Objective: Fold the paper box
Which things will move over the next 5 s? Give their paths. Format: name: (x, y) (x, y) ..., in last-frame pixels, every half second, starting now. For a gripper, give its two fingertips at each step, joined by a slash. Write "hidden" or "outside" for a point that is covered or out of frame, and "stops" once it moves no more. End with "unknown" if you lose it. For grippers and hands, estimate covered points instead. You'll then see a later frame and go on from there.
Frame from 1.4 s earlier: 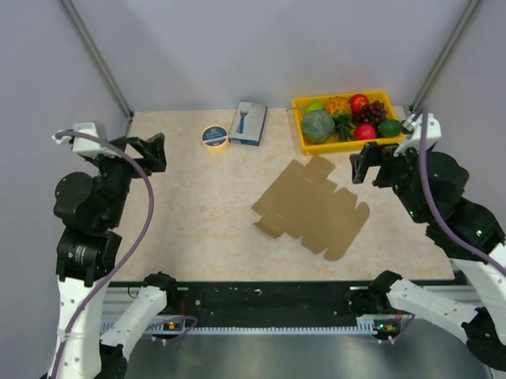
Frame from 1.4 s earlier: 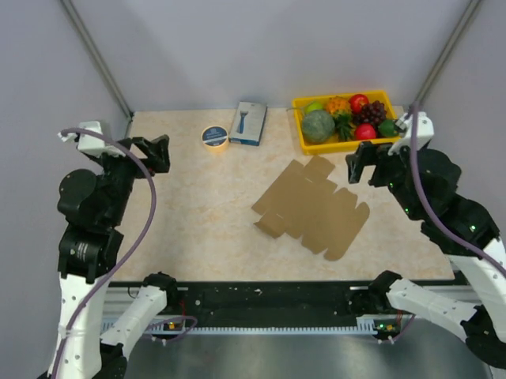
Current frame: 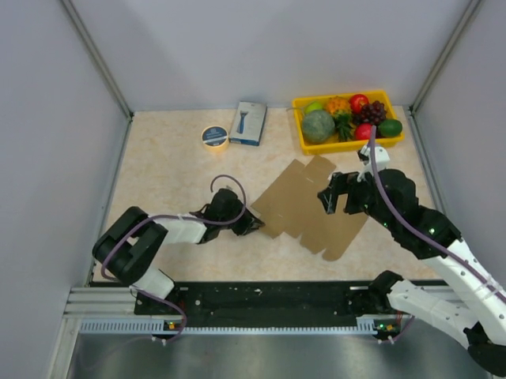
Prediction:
brown cardboard box blank: (311, 208) (300, 212) (289, 217) (280, 220) (280, 220) (280, 219) (278, 219) (277, 220) (275, 220) (274, 218) (274, 208)
robot's left gripper: (262, 225)/(263, 223) (244, 193)/(244, 193) (235, 196)/(235, 196) (237, 193)/(237, 193) (238, 195)/(238, 195) (217, 162)/(230, 174) (252, 163)/(252, 166) (266, 172)/(266, 173) (274, 177)/(274, 179) (250, 161)/(253, 167) (228, 179)/(229, 181)
robot's right gripper: (319, 193)/(347, 188) (287, 178)/(308, 158) (281, 169)/(288, 148) (284, 186)/(288, 166) (287, 192)/(288, 186) (287, 191)/(287, 191) (285, 194)/(285, 194) (284, 193)/(284, 193) (281, 196)/(281, 196) (281, 195)/(281, 195) (287, 186)/(287, 186)

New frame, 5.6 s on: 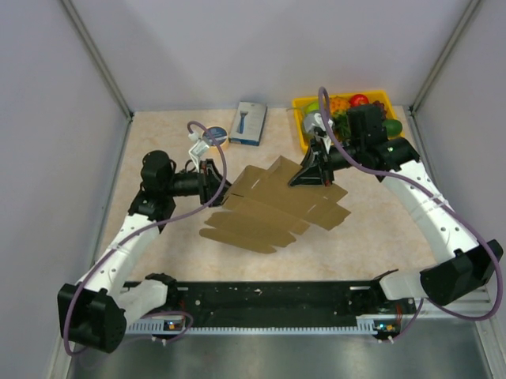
brown cardboard box blank: (274, 205) (276, 209) (275, 203) (275, 203) (276, 200) (276, 200) (276, 201) (276, 203) (275, 201) (272, 209) (275, 216)
robot's left gripper: (243, 194)/(244, 197) (243, 197)/(243, 203) (240, 192)/(240, 199) (243, 194)/(244, 200) (222, 183)/(225, 187) (221, 177)/(226, 182) (225, 180)/(228, 182) (236, 193)/(237, 199) (245, 198)/(245, 201) (244, 194)/(246, 196) (219, 195)/(236, 197)

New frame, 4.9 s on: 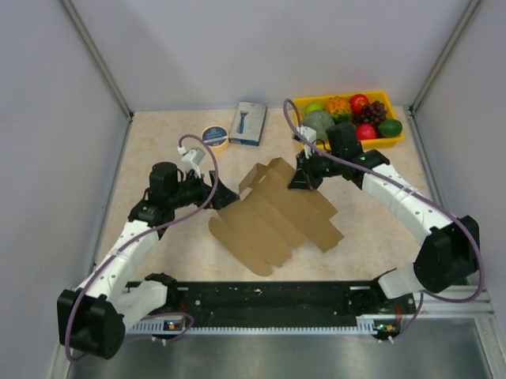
brown cardboard box blank: (274, 215) (281, 223) (283, 225) (281, 227) (279, 230) (278, 236) (278, 238) (276, 238) (276, 234) (281, 238) (290, 232)
robot's left gripper: (222, 194)/(239, 196) (233, 191)/(250, 195) (238, 174)/(254, 180) (246, 176)/(256, 180) (246, 179)/(256, 182) (228, 189)/(237, 188) (244, 195)/(248, 197) (253, 203)/(260, 208) (251, 188)/(258, 193) (235, 164)/(247, 167) (259, 192)/(267, 192)
robot's right gripper: (288, 187)/(288, 187) (292, 198)/(292, 198) (294, 199)/(296, 197) (292, 198)/(297, 195) (292, 196)/(292, 196) (293, 202)/(293, 202) (291, 202)/(292, 201) (287, 204)/(288, 203) (285, 193)/(285, 193) (276, 200)/(276, 200) (277, 196)/(277, 196)

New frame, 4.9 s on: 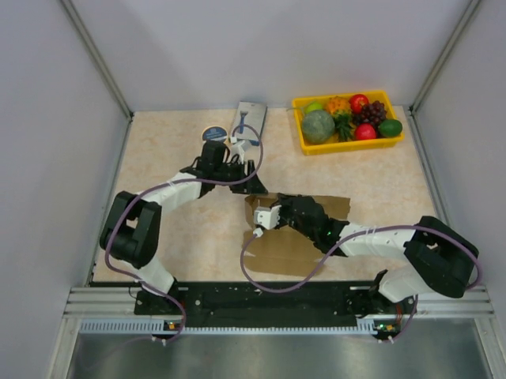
brown cardboard box blank: (290, 232) (287, 231) (286, 230) (286, 230) (283, 229) (270, 223) (270, 221) (268, 221) (268, 222) (272, 220) (280, 226)
robot's left gripper: (259, 191)/(267, 192) (250, 189)/(260, 193) (244, 189)/(254, 194) (250, 190)/(260, 196) (257, 195)/(260, 196) (251, 188)/(251, 188) (248, 185)/(248, 185) (246, 187)/(246, 187) (246, 187)/(246, 187) (246, 187)/(246, 187) (229, 190)/(250, 196)
robot's right gripper: (277, 195)/(277, 194) (277, 195)/(277, 195) (277, 193)/(277, 192) (276, 193)/(276, 191) (275, 193)/(276, 190) (283, 202)/(306, 180) (281, 192)/(294, 211) (286, 190)/(289, 206) (290, 186)/(291, 198) (286, 188)/(287, 190) (294, 193)/(294, 193)

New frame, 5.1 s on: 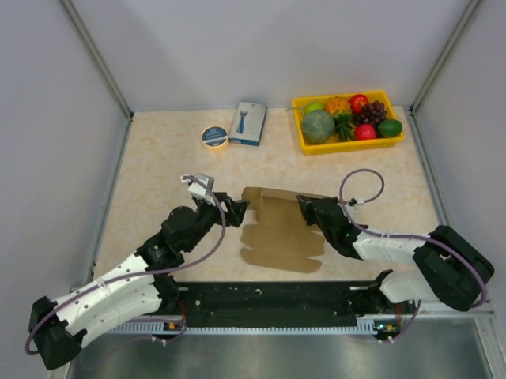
brown cardboard box blank: (283, 228) (291, 216) (295, 216) (301, 211) (301, 212) (301, 212) (301, 213) (307, 216) stops
robot's left gripper: (227, 194)/(248, 200) (217, 207)/(230, 206) (226, 208)/(238, 208) (237, 202)/(249, 205) (248, 203)/(259, 209) (237, 196)/(246, 199) (242, 188)/(248, 187) (258, 201)/(264, 201) (249, 206)/(261, 207) (250, 224)/(267, 228) (247, 221)/(266, 223)
robot's right gripper: (299, 196)/(299, 196) (299, 187)/(299, 187) (303, 193)/(303, 193) (304, 183)/(304, 183) (307, 185)/(307, 185) (306, 185)/(306, 185) (307, 186)/(307, 186) (308, 187)/(308, 187) stops

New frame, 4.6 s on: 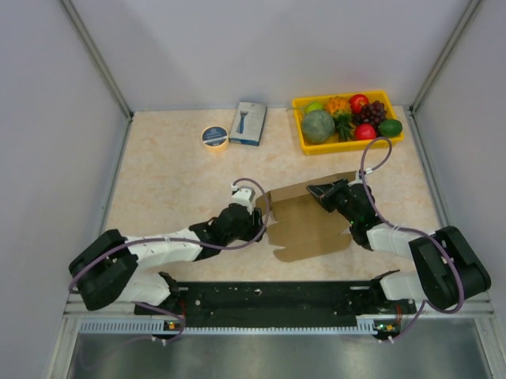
brown cardboard box blank: (309, 216) (310, 218) (311, 220) (311, 223) (313, 223) (313, 223) (312, 224) (312, 224) (311, 225) stops
robot's left gripper: (251, 225)/(265, 228) (248, 218)/(264, 221) (272, 216)/(272, 216) (278, 221)/(280, 221) (270, 231)/(282, 236) (255, 214)/(263, 217) (260, 214)/(272, 222) (268, 207)/(279, 215) (272, 205)/(284, 214) (273, 207)/(281, 213) (268, 205)/(279, 210)
robot's right gripper: (309, 186)/(309, 186) (310, 190)/(310, 190) (312, 190)/(312, 190) (313, 193)/(313, 193) (314, 195)/(314, 195) (314, 195)/(314, 195) (313, 195)/(313, 195) (313, 196)/(313, 196) (312, 196)/(312, 196) stops

